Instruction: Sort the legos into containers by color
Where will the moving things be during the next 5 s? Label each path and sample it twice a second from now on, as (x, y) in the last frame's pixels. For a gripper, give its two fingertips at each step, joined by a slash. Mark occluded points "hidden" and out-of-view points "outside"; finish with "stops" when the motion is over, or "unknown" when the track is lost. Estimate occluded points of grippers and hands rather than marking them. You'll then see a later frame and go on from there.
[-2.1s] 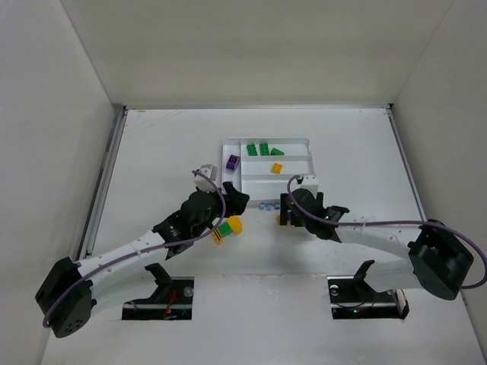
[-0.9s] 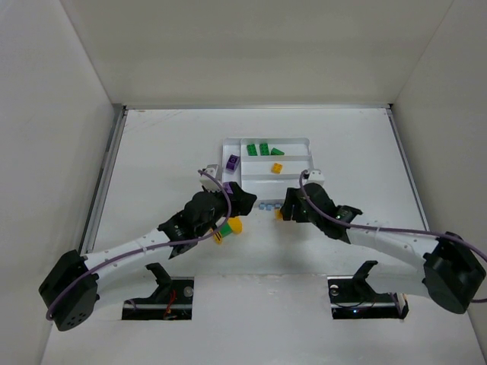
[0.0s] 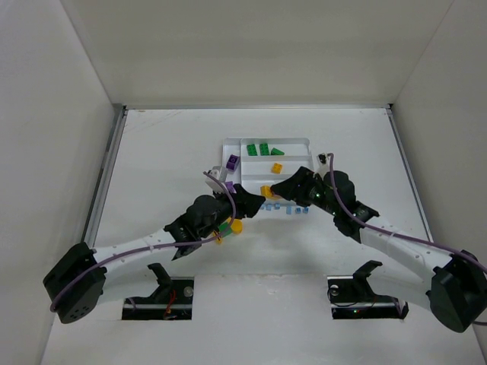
long yellow brick: (269, 192) (269, 192) (265, 194) (261, 192) (244, 186) (214, 178) (205, 181) (214, 181) (250, 174) (258, 164) (266, 162)
purple brick: (277, 194) (277, 194) (273, 196) (273, 196) (267, 190) (238, 177) (233, 176) (232, 175) hidden hidden hidden
robot's left gripper: (250, 196)/(264, 197) (255, 195)/(265, 195) (257, 195)/(266, 195) (259, 193)/(264, 192) (237, 186)/(241, 185) (204, 178)/(208, 176) (198, 181)/(202, 178) (204, 184)/(208, 181) (246, 171)/(251, 170) (253, 163)/(258, 159) (249, 165)/(259, 157)
robot's right gripper: (272, 187)/(282, 191) (271, 188)/(281, 192) (266, 191)/(276, 194) (266, 190)/(276, 193) (265, 188)/(275, 191) (225, 173)/(238, 176) (226, 173)/(240, 177) (230, 170)/(247, 175) (287, 176)/(291, 178) (291, 183)/(296, 184) (285, 185)/(294, 186)

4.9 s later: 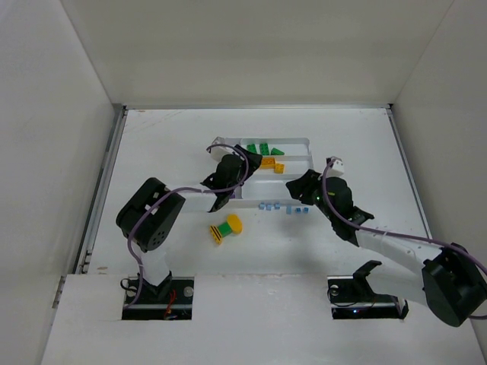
rounded yellow brick: (234, 224) (234, 224) (234, 224) hidden hidden hidden (243, 207) (244, 202) (245, 199) stops
green square brick: (227, 228) (227, 228) (227, 228) (227, 228) (228, 227) (232, 218) (235, 210) (237, 205) (237, 202) stops
green square brick: (222, 231) (222, 231) (222, 231) (222, 231) (223, 231) (227, 221) (230, 212) (231, 206) (232, 203) (233, 199) (233, 199)
yellow brick with black stripes: (216, 235) (216, 235) (216, 235) (216, 235) (217, 234) (221, 225) (223, 216) (224, 209) (224, 205) (225, 202) (225, 201)
robot's left gripper: (251, 164)/(260, 156) (220, 178)/(229, 172) (195, 206)/(206, 199) (193, 219)/(205, 212) (197, 227)/(212, 219) (205, 225)/(217, 215) (213, 214)/(223, 205) (219, 210)/(226, 204) (222, 203)/(226, 199) (224, 199)/(227, 195) (223, 198)/(226, 194)
robot's right gripper: (287, 183)/(296, 185) (238, 229)/(252, 218) (236, 242)/(250, 225) (231, 235)/(242, 221) (233, 230)/(239, 222) (239, 223)/(246, 217) (239, 216)/(248, 211) (240, 212)/(248, 208) (239, 210)/(248, 207) (236, 208)/(249, 203) (241, 212)/(258, 203)

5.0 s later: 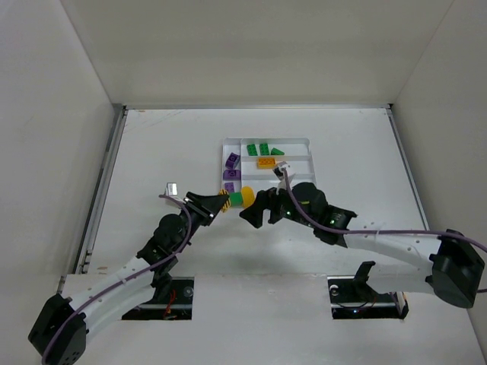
rounded yellow brick: (247, 197) (249, 192) (250, 191) (250, 191) (251, 191) (255, 191) (269, 184) (285, 173) (294, 165) stops
green square brick: (239, 198) (240, 193) (241, 192) (241, 191) (242, 191) (242, 192) (238, 188) (239, 191) (241, 192) (244, 186) (245, 175)
green square brick: (233, 199) (234, 194) (234, 192) (234, 191) (235, 191) (235, 192) (231, 188) (233, 191) (235, 192) (238, 186) (238, 176)
yellow brick with black stripes: (225, 201) (226, 195) (226, 193) (226, 192) (227, 192) (227, 192) (223, 190) (225, 192) (227, 192) (230, 186) (231, 177)
robot's left gripper: (223, 198)/(226, 194) (227, 192)/(228, 189) (226, 190)/(228, 186) (226, 189)/(227, 185) (228, 189)/(229, 186) (228, 191)/(230, 188) (223, 187)/(224, 183) (225, 189)/(227, 186) (227, 190)/(229, 186) (229, 183)/(231, 179) (231, 173)/(232, 170)
robot's right gripper: (241, 212)/(258, 203) (248, 194)/(256, 193) (248, 185)/(252, 188) (263, 182)/(267, 185) (251, 186)/(253, 188) (254, 188)/(254, 191) (272, 179)/(272, 181) (287, 159)/(294, 162) (294, 161)/(304, 165) (274, 167)/(292, 172) (255, 168)/(261, 171)

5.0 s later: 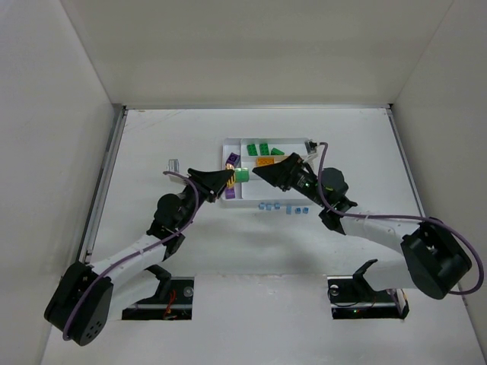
green square brick: (245, 175) (249, 177) (252, 175) (262, 171) (273, 160) hidden hidden (298, 150) hidden hidden (298, 150)
green square brick: (238, 176) (242, 177) (241, 175) (232, 173) (231, 176) (237, 187) (240, 188) (245, 181) (247, 178) (251, 172) (267, 164)
yellow brick with black stripes: (231, 176) (234, 178) (232, 176) (224, 174) (223, 177) (229, 188) (233, 188) (238, 180) (239, 177) (234, 175) (223, 173)
robot's left gripper: (231, 173)/(232, 170) (236, 175)/(236, 171) (236, 173)/(236, 170) (221, 169)/(221, 166) (224, 174)/(225, 171) (229, 185)/(231, 182) (232, 187)/(234, 183) (241, 177)/(241, 173) (241, 175)/(241, 171) (240, 173)/(240, 170) (223, 171)/(224, 168)
robot's right gripper: (253, 169)/(260, 172) (247, 176)/(250, 178) (249, 173)/(249, 175) (265, 169)/(266, 171) (275, 149)/(280, 152) (291, 145)/(298, 148) (285, 148)/(300, 154) (249, 168)/(256, 173) (245, 171)/(246, 175) (246, 171)/(247, 174) (267, 159)/(268, 162)

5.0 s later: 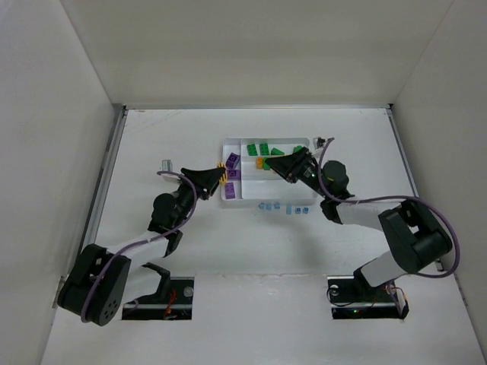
green square brick: (267, 163) (266, 136) (259, 149) (259, 149) (259, 149) hidden (259, 149) stops
yellow brick with black stripes: (222, 173) (226, 185) (232, 189) (245, 179) hidden hidden hidden (250, 165) (250, 165) (250, 165) hidden
robot's left gripper: (223, 171)/(224, 168) (225, 182)/(228, 180) (231, 187)/(236, 184) (250, 171)/(257, 170) (247, 169)/(255, 168) (248, 165)/(256, 165) (246, 168)/(254, 169) (256, 208)/(263, 209) (257, 206)/(265, 207) (262, 204)/(266, 205) (261, 195)/(266, 195)
robot's right gripper: (267, 159)/(268, 162) (265, 132)/(271, 134) (259, 145)/(274, 147) (287, 159)/(291, 161) (301, 187)/(306, 188) (298, 187)/(304, 189) (299, 187)/(304, 188) (304, 191)/(306, 191) (296, 199)/(300, 200) (290, 205)/(298, 207) (286, 208)/(295, 209)

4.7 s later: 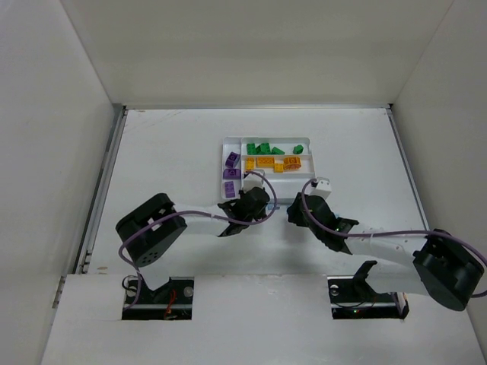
tiny light blue brick: hidden hidden (298, 211) hidden hidden hidden (288, 180) stops
robot's left gripper: (259, 204)/(264, 204) (259, 180)/(264, 180) (258, 180)/(262, 180) (249, 185)/(259, 186) (245, 182)/(255, 181) (252, 184)/(261, 184) (264, 190)/(270, 191) (266, 204)/(274, 206) (267, 207)/(276, 208) (267, 204)/(272, 204) (264, 191)/(269, 192)
robot's right gripper: (288, 209)/(297, 210) (290, 207)/(299, 208) (301, 210)/(311, 212) (295, 208)/(306, 211) (295, 208)/(298, 208) (288, 187)/(292, 188) (300, 192)/(307, 195) (302, 196)/(311, 199) (297, 200)/(306, 202) (299, 201)/(308, 204) (295, 207)/(304, 210)

